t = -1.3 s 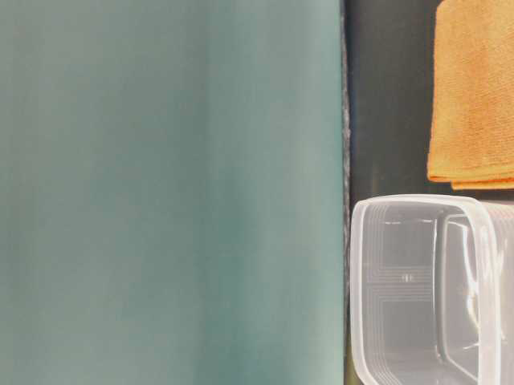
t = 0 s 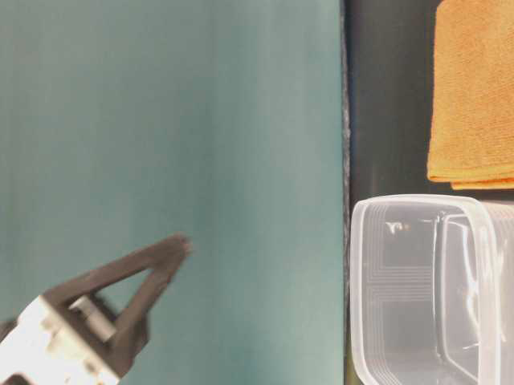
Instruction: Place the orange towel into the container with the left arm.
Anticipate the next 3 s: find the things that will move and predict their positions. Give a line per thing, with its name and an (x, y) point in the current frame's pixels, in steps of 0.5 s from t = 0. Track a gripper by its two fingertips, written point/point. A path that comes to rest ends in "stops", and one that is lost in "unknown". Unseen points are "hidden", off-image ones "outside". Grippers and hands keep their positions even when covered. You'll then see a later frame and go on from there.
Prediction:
orange towel: (474, 93) (474, 93) (474, 93) (473, 92) (436, 140) (374, 222) (323, 289)
black robot gripper: (190, 245)/(186, 240) (341, 119)/(336, 106) (468, 70)/(465, 59) (512, 69)/(512, 64) (459, 130)/(459, 125) (368, 233)/(366, 228) (293, 317)/(290, 311)

